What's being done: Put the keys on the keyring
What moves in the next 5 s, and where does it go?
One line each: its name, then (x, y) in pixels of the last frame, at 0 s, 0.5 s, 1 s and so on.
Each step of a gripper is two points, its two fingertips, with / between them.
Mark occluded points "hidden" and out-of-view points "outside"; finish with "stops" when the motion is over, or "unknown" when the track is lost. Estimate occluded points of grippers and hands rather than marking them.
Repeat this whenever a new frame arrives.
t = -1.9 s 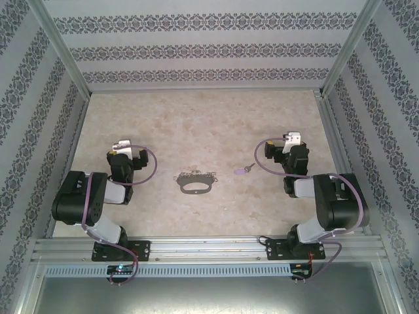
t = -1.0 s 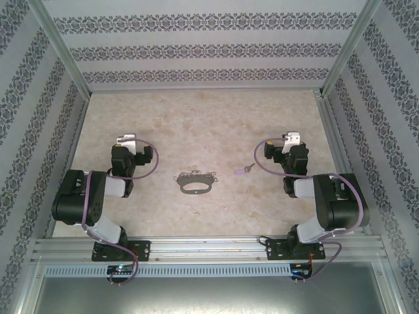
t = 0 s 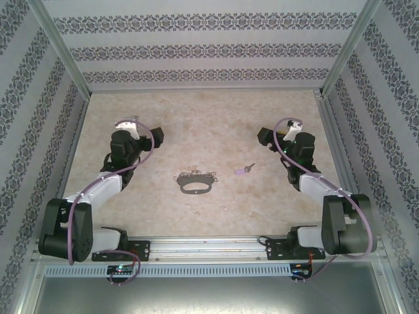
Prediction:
robot's left gripper: (138, 131)/(158, 128) (177, 147)/(196, 147) (187, 164)/(204, 161) (189, 169)/(208, 169) (190, 178)/(209, 178) (188, 177)/(208, 178) (185, 170)/(205, 171) (187, 158)/(207, 159) (181, 153)/(202, 154) stops
robot's right gripper: (261, 128)/(276, 132) (224, 166)/(234, 167) (217, 185)/(227, 184) (218, 182)/(229, 180) (222, 178)/(233, 177) (219, 183)/(230, 181) (213, 183)/(224, 181) (205, 185)/(215, 182) (204, 184)/(213, 180) (206, 182)/(215, 179) (204, 178)/(213, 174)

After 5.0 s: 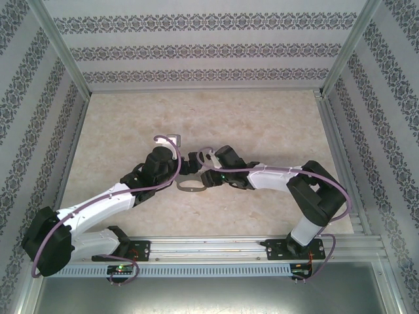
robot's left gripper: (180, 153)/(201, 154) (179, 151)/(200, 152) (179, 151)/(200, 152) (177, 151)/(198, 151) (176, 150)/(197, 150) (177, 150)/(197, 150) (178, 150)/(198, 151) (178, 150)/(198, 151) (178, 151)/(198, 152) (178, 154)/(198, 155) (188, 177)/(207, 175)
robot's right gripper: (204, 178)/(213, 174) (206, 177)/(216, 173) (211, 185)/(218, 182) (207, 181)/(214, 178) (210, 178)/(215, 176) (211, 175)/(211, 175) (210, 174)/(216, 171) (216, 178)/(221, 177) (216, 180)/(220, 179) (215, 178)/(221, 178) (222, 170)/(238, 170)

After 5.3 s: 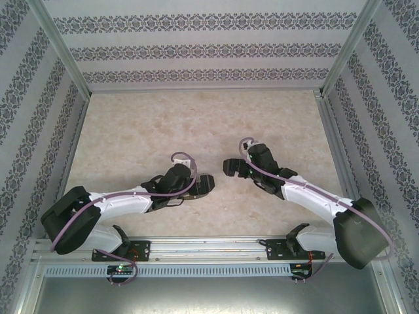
metal keyring plate with rings: (193, 186) (193, 186) (193, 185) (190, 183) (187, 180) (185, 179) (183, 179) stops
robot's left gripper: (193, 183)/(212, 181) (192, 187)/(211, 185) (190, 188)/(209, 186) (181, 180)/(201, 178) (183, 168)/(203, 168) (165, 151)/(185, 148) (160, 151)/(181, 147) (159, 150)/(180, 146) (159, 150)/(180, 146) (159, 150)/(180, 146) (156, 149)/(177, 144)
robot's right gripper: (227, 164)/(247, 164) (234, 162)/(253, 162) (228, 169)/(247, 169) (219, 175)/(231, 175) (208, 184)/(219, 181) (202, 185)/(213, 183) (195, 183)/(205, 180) (193, 180)/(202, 177) (194, 182)/(204, 178) (195, 182)/(204, 178) (192, 189)/(201, 185)

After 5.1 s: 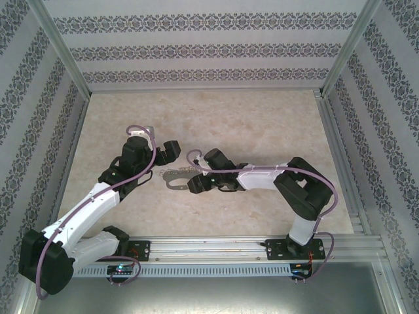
robot's right gripper: (190, 187)/(199, 183) (193, 174)/(202, 172) (194, 179)/(203, 175) (190, 182)/(200, 179) (191, 170)/(200, 168) (199, 173)/(207, 170) (200, 178)/(206, 175) (199, 172)/(204, 170) (198, 168)/(203, 164) (198, 164)/(204, 161) (197, 159)/(204, 156)

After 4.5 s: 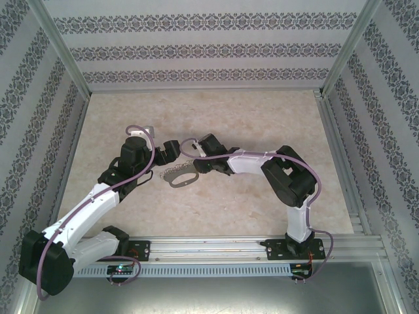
metal keyring plate with rings: (179, 174) (179, 173) (179, 173) (179, 173) (179, 172) (183, 170) (196, 163) (208, 157) (206, 152) (203, 148) (203, 145)
robot's left gripper: (158, 149)/(178, 144) (158, 149)/(178, 144) (158, 149)/(178, 144) (159, 149)/(178, 145) (159, 149)/(178, 145) (159, 149)/(178, 145) (166, 140)/(185, 138) (187, 132)/(198, 133) (200, 126)/(204, 128) (204, 124)/(207, 126) (204, 126)/(207, 128)
robot's right gripper: (198, 164)/(204, 161) (197, 159)/(204, 156) (200, 163)/(208, 160) (197, 165)/(203, 163) (197, 164)/(201, 162) (199, 163)/(200, 163) (205, 149)/(206, 149) (210, 138)/(210, 138) (214, 129)/(214, 129) (210, 131)/(210, 131) (210, 129)/(210, 129)

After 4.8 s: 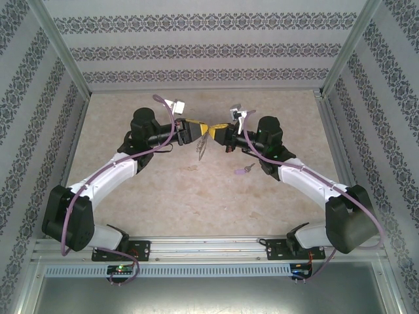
metal keyring plate with rings: (202, 145) (203, 145) (204, 145) (207, 145) (213, 145) (217, 146) (213, 145) (213, 147) (215, 150) (214, 147) (212, 145)
robot's left gripper: (204, 125)/(207, 127) (205, 125)/(208, 127) (206, 127)/(208, 128) (208, 127)/(208, 127) (209, 129)/(209, 129) (210, 132)/(210, 133) (211, 132)/(211, 132) (211, 133)/(211, 133) (212, 133)/(212, 133) (207, 123)/(211, 131) (186, 108)/(202, 120)
robot's right gripper: (210, 129)/(210, 129) (209, 129)/(209, 128) (210, 127)/(210, 127) (210, 126)/(210, 126) (230, 118)/(235, 115) (225, 128)/(228, 124) (217, 132)/(220, 128) (215, 132)/(216, 130) (215, 131)/(216, 130) (219, 129)/(219, 129) (221, 126)/(221, 126)

